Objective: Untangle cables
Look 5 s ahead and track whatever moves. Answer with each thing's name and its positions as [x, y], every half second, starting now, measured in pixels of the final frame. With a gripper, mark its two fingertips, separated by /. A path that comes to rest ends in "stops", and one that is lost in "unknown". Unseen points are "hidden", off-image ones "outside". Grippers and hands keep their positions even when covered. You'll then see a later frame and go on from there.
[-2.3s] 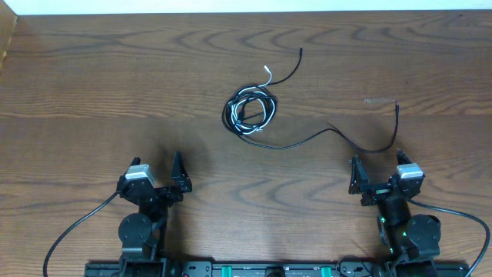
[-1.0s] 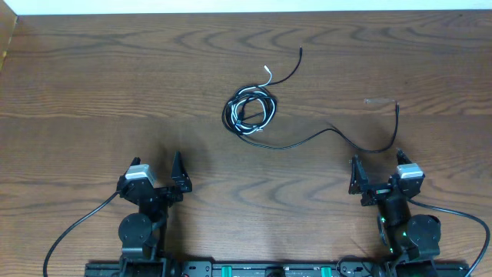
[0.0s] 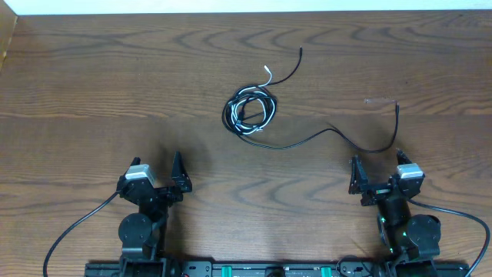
robot's left gripper: [140, 159]/[178, 154] [140, 159]/[178, 154] [140, 158]/[178, 154] [144, 157]/[182, 157] [139, 163]/[181, 156] [156, 152]/[196, 141] [183, 142]/[185, 141] [201, 160]/[202, 159] [209, 163]/[210, 162] [210, 159]/[211, 158] [203, 154]/[205, 153]

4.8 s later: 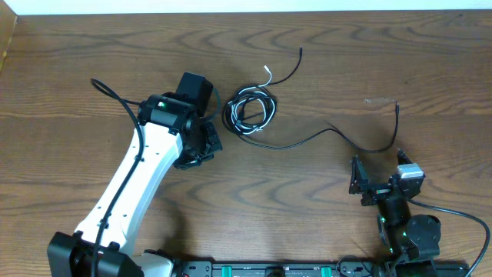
robot's left gripper: [204, 156]/[206, 156] [200, 148]/[212, 143] [217, 147]/[237, 141] [223, 153]/[241, 148] [223, 153]/[242, 147] [230, 141]/[246, 135] [234, 142]/[235, 141] [232, 140]/[249, 130] [246, 146]/[264, 138] [251, 146]/[252, 145] [235, 129]/[254, 119]

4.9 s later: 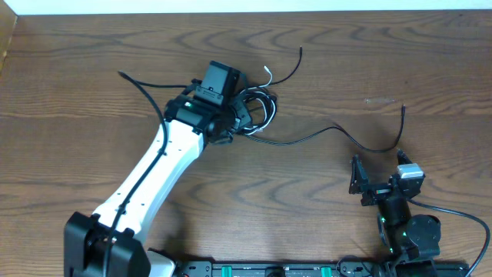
black cable: [279, 115] [279, 115] [277, 116] [275, 118] [273, 123] [270, 127] [270, 137] [277, 141] [278, 152] [281, 155] [282, 155]
white cable: [254, 107] [254, 107] [255, 108] [254, 110] [249, 117] [243, 124] [246, 138] [257, 140] [258, 154] [259, 157] [259, 158]
robot's left gripper: [234, 124]/[249, 117] [244, 149]/[263, 141] [248, 145]/[249, 145] [250, 123]/[260, 120] [255, 120]/[270, 119] [258, 129]/[263, 128] [263, 154]/[264, 154] [271, 137]/[273, 137] [261, 146]/[268, 146] [248, 144]/[264, 144] [236, 158]/[251, 158]

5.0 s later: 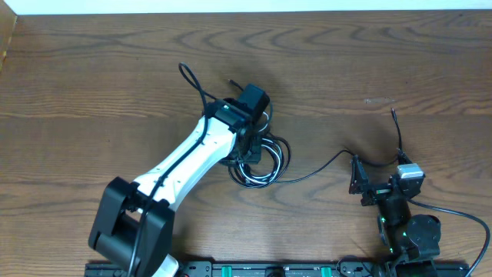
robot's left gripper: [236, 158]/[251, 158] [228, 156]/[246, 156] [248, 164]/[265, 163] [251, 162]/[267, 157] [240, 151]/[260, 146] [230, 163]/[251, 160] [225, 160]/[246, 157] [223, 162]/[245, 159] [222, 170]/[243, 167] stops
robot's right gripper: [355, 158]/[396, 153] [355, 158]/[396, 153] [355, 158]/[396, 153] [355, 158]/[396, 153] [355, 158]/[396, 153] [346, 161]/[384, 153] [328, 154]/[360, 146] [303, 149]/[309, 148] [280, 166]/[289, 167] [266, 174]/[275, 176] [263, 168]/[272, 172]

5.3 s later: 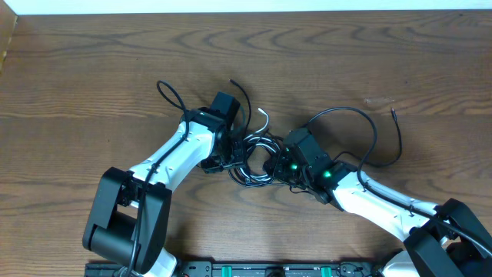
white cable: [259, 156] [257, 156] [253, 154] stops
robot's right gripper: [264, 166]/[273, 169] [262, 169]/[270, 173] [263, 166]/[263, 166] [262, 163]/[262, 163] [254, 156]/[254, 156] [254, 152]/[254, 152] [258, 144]/[258, 144] [266, 152]/[266, 152] [261, 151]/[264, 152] [250, 153]/[253, 153] [250, 150]/[250, 150]

